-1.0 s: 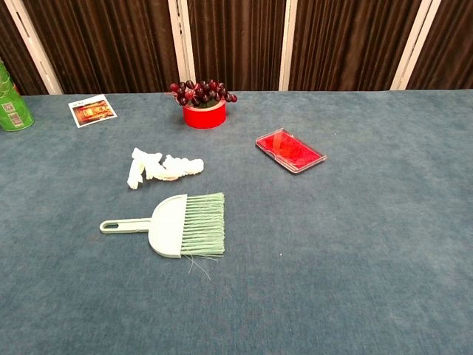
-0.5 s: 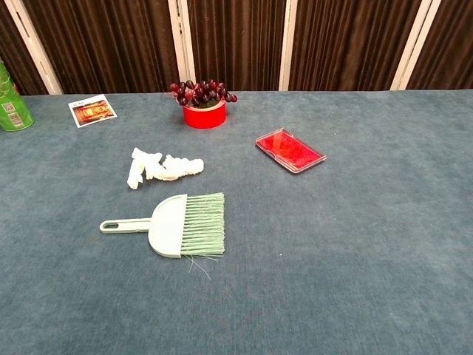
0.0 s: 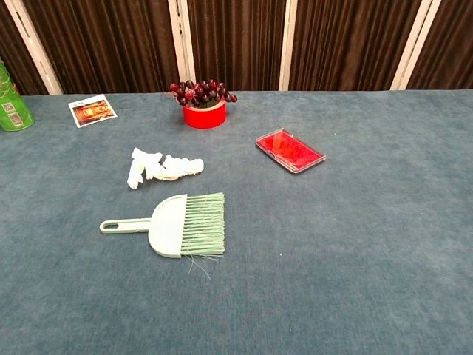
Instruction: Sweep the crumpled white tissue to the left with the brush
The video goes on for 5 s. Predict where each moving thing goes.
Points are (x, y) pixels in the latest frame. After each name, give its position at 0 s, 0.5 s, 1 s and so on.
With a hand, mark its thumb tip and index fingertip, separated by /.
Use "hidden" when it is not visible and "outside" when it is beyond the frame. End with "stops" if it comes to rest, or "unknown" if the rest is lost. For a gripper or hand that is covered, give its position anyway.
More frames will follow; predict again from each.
pale green hand brush: (171, 226) (171, 226) (171, 226) (171, 226) (173, 217) (186, 179) (175, 159) (77, 139) (80, 119) (161, 142) (145, 155)
large crumpled white tissue: (144, 166) (144, 166) (144, 166) (144, 166) (144, 166) (144, 166) (140, 166) (118, 164) (107, 164) stops
small white tissue ball: (191, 166) (191, 166) (191, 166) (191, 166) (191, 166) hidden hidden (189, 167) (189, 167) hidden (165, 158)
crumpled white tissue wad: (174, 165) (174, 165) (174, 165) (174, 165) (174, 165) hidden (166, 160) (124, 134) (95, 131) hidden (87, 135)
small white tissue scrap: (165, 173) (165, 173) (165, 173) (165, 173) (165, 173) hidden (159, 169) (129, 151) (117, 147) (117, 149) hidden
robot hand with orange fingertips: outside (41, 205)/(55, 178) (115, 223)/(123, 204) (128, 237)/(135, 217) (131, 222)/(136, 206) (143, 169)/(147, 154) (156, 152)/(160, 138) outside (62, 104)/(67, 91) (121, 133)/(125, 120) (106, 145)/(111, 133)

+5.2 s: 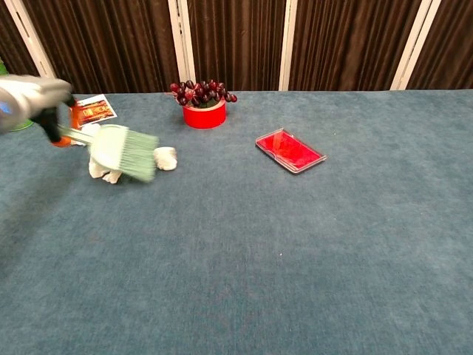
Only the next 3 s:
pale green hand brush: (111, 149) (65, 106) (159, 152) (75, 153) (10, 118) (13, 180) (30, 245)
small white tissue ball: (165, 158) (125, 162) (134, 177) (108, 166) (68, 169) (53, 177) (53, 177)
small white tissue scrap: hidden (116, 148) (117, 149) (105, 145) (100, 143) stops
robot hand with orange fingertips: (71, 141)/(75, 129) outside (119, 141)/(124, 128) outside outside outside outside

